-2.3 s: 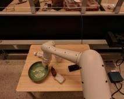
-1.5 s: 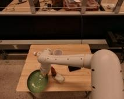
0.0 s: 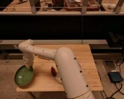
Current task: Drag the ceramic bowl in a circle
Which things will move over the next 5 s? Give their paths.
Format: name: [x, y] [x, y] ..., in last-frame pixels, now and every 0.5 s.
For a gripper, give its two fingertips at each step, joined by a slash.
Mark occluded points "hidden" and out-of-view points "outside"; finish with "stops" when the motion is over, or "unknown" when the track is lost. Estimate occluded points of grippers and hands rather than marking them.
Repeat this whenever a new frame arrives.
green ceramic bowl: [24, 76] [31, 70] [39, 68] [40, 72] [39, 76] [36, 80] [32, 82] [27, 82] [27, 79] [27, 75] [28, 71]
robot's right gripper: [30, 68]/[30, 69] [38, 64]/[37, 64] [46, 64]/[46, 64] [48, 68]/[47, 68] [47, 71]/[46, 72] [45, 74]/[44, 75] [40, 75]/[39, 76] [34, 74]/[33, 75] [31, 70]/[31, 71] [31, 67]/[31, 68] [35, 65]/[35, 66]

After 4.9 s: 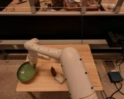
green ceramic bowl: [26, 72] [33, 69] [37, 69] [40, 71] [43, 74] [42, 77] [40, 80] [35, 83] [30, 82] [27, 79] [28, 73]
robot's right gripper: [34, 66]/[34, 66] [42, 64]/[41, 64] [46, 65]/[46, 65] [49, 67]/[48, 67] [51, 70]/[50, 71] [50, 72]/[50, 73] [49, 74]/[48, 75] [43, 76]/[43, 76] [38, 74]/[37, 75] [34, 71]/[33, 72] [33, 66]/[32, 66]

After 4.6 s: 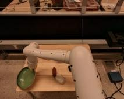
green ceramic bowl: [26, 78] [29, 72] [33, 67] [38, 67] [41, 70] [42, 75] [39, 79] [35, 82] [30, 83] [25, 80] [25, 75]
robot's right gripper: [33, 70]/[33, 71] [34, 65]/[33, 65] [41, 62]/[40, 62] [47, 62]/[46, 63] [49, 66]/[49, 66] [50, 70]/[50, 70] [48, 74]/[48, 74] [43, 76]/[42, 77] [37, 75]/[37, 76] [32, 71]/[31, 72] [31, 66]/[30, 67]

